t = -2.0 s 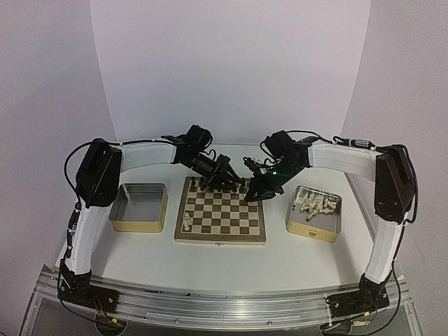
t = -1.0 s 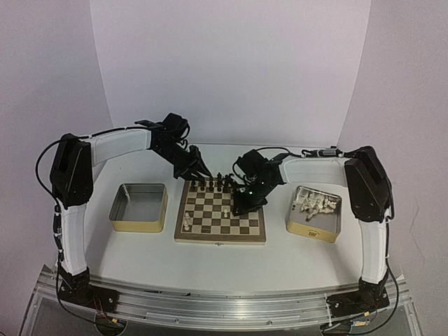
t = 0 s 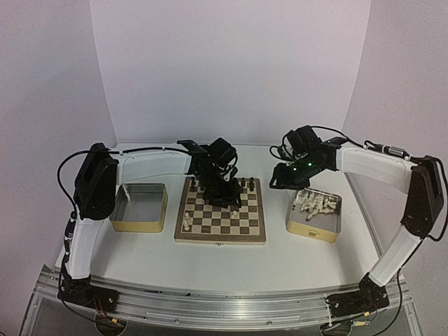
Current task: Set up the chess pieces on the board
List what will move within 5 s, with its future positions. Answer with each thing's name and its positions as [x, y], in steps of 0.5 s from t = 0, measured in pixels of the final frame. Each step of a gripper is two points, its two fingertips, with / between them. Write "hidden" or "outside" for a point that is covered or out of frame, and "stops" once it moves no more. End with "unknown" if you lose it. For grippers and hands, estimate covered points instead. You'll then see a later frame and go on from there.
white pawn: [234, 214] hidden hidden hidden hidden hidden hidden [232, 209] [234, 203] stops
robot's left gripper: [227, 206]/[239, 206] [226, 210]/[238, 214] [226, 210]/[234, 214] [225, 215]/[231, 218] [229, 217]/[230, 218] [230, 220]/[231, 221] [229, 214]/[230, 215] [229, 213]/[230, 213] [229, 207]/[230, 207] stops
robot's right gripper: [270, 186]/[281, 186] [274, 186]/[285, 187] [272, 185]/[283, 186] [270, 184]/[281, 185] [266, 187]/[276, 189] [255, 197]/[265, 203] [250, 200]/[258, 208] [242, 196]/[249, 205] [234, 199]/[241, 208] [234, 200]/[239, 207] [233, 200]/[236, 204]

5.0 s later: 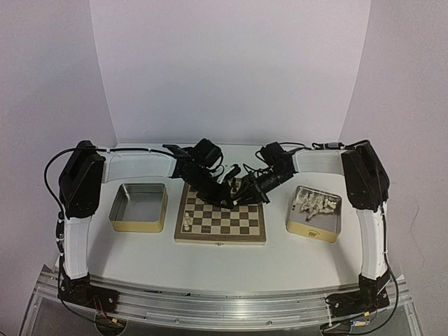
white pawn: [235, 203] [234, 202] [234, 201] [234, 195] [232, 174] [230, 166] [230, 163] [230, 162] [229, 161] [229, 162] [224, 169]
robot's left gripper: [230, 207]/[231, 207] [230, 205]/[231, 205] [227, 201]/[233, 203] [218, 185]/[230, 187] [225, 177]/[235, 174] [221, 170]/[230, 165] [224, 170]/[230, 166] [224, 164]/[230, 159] [225, 164]/[229, 161] [229, 160]/[230, 160] [217, 168]/[219, 167]
robot's right gripper: [233, 200]/[236, 204] [232, 199]/[235, 204] [233, 199]/[234, 201] [234, 192]/[236, 194] [231, 173]/[232, 176] [231, 165]/[231, 169] [231, 162]/[231, 165] [231, 160]/[231, 164] [231, 159]/[231, 163] [232, 154]/[232, 164] [242, 150]/[245, 177]

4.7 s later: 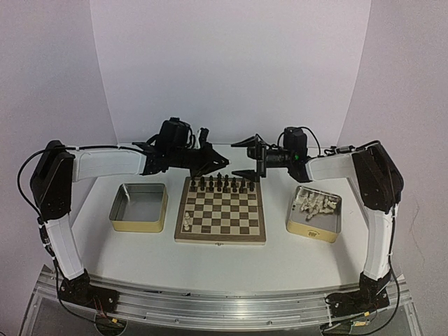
white pawn: [228, 162] [220, 175] [210, 203] [200, 214] [198, 217] stops
robot's left gripper: [225, 164]/[226, 163] [215, 175]/[217, 174] [208, 210]/[210, 210] [200, 212]/[202, 213] [197, 217]/[199, 218] [197, 217]/[199, 218] [196, 220]/[198, 220] [196, 220]/[198, 221] [195, 220]/[200, 222] [198, 214]/[205, 216] [199, 208]/[208, 211]
robot's right gripper: [233, 147]/[234, 173] [245, 144]/[254, 168] [274, 164]/[295, 177] stops

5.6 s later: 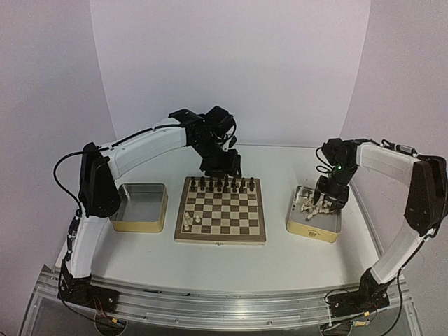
white bishop: [311, 214] [311, 214] [311, 214] [313, 210] [306, 206] [271, 199] [266, 192] [263, 190] [258, 190] [258, 189] [252, 184]
robot's left gripper: [224, 178]/[240, 178] [233, 173]/[249, 172] [234, 173]/[250, 172] [236, 176]/[252, 174] [235, 172]/[250, 166] [239, 177]/[252, 168] [244, 194]/[254, 183] [250, 189]/[258, 175] [255, 188]/[260, 177] [256, 184]/[257, 181] [247, 180]/[248, 177]
robot's right gripper: [315, 203]/[329, 209] [305, 213]/[315, 217] [310, 215]/[311, 215] [313, 208]/[315, 209] [306, 202]/[308, 203] [270, 198]/[272, 199] [264, 190]/[265, 190] [260, 190]/[261, 190] [257, 190]/[258, 190] [257, 188]/[258, 188] [256, 177]/[265, 178]

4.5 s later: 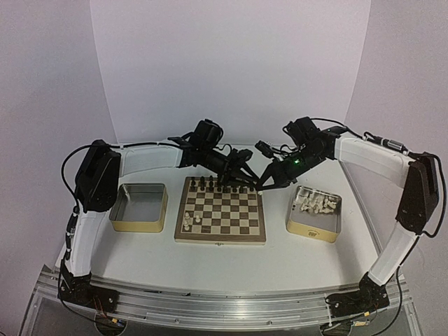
white bishop: [258, 189] [252, 184] [248, 165] [246, 160] [243, 155] [242, 153] [245, 149] [242, 154] [218, 189] [209, 209] [213, 215]
robot's left gripper: [256, 184]/[257, 181] [247, 180]/[248, 177] [242, 162]/[242, 159] [241, 158]/[241, 154] [239, 155]/[240, 151] [239, 153]/[239, 149] [236, 160]/[238, 148] [199, 147]/[207, 133] [167, 149]/[179, 139] [159, 151]/[172, 142] [158, 156]/[170, 147]
robot's right gripper: [257, 188]/[258, 188] [256, 177]/[265, 178] [253, 165]/[261, 171] [249, 153]/[253, 159] [246, 157]/[249, 162] [244, 155]/[246, 157] [244, 155]/[245, 157] [251, 151]/[254, 153] [217, 187]/[221, 187] [209, 211]/[212, 210] [216, 215]/[220, 214]

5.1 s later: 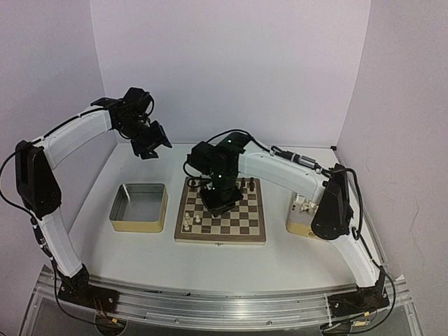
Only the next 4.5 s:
white bishop: [214, 216] [226, 212] [239, 218] [240, 217] [239, 217] [239, 216] stops
robot's left gripper: [158, 156]/[171, 147] [161, 155]/[173, 146] [163, 156]/[175, 147] [165, 158]/[177, 149] [166, 157]/[178, 148] [167, 156]/[178, 147] [167, 156]/[178, 147] stops
robot's right gripper: [217, 214]/[220, 213] [228, 211]/[231, 210] [240, 217]/[243, 216] [240, 216]/[243, 215] [240, 215]/[243, 214] [240, 215]/[243, 214] [239, 218]/[242, 217] [238, 218]/[241, 217] [234, 219]/[241, 216] [226, 212]/[245, 206]

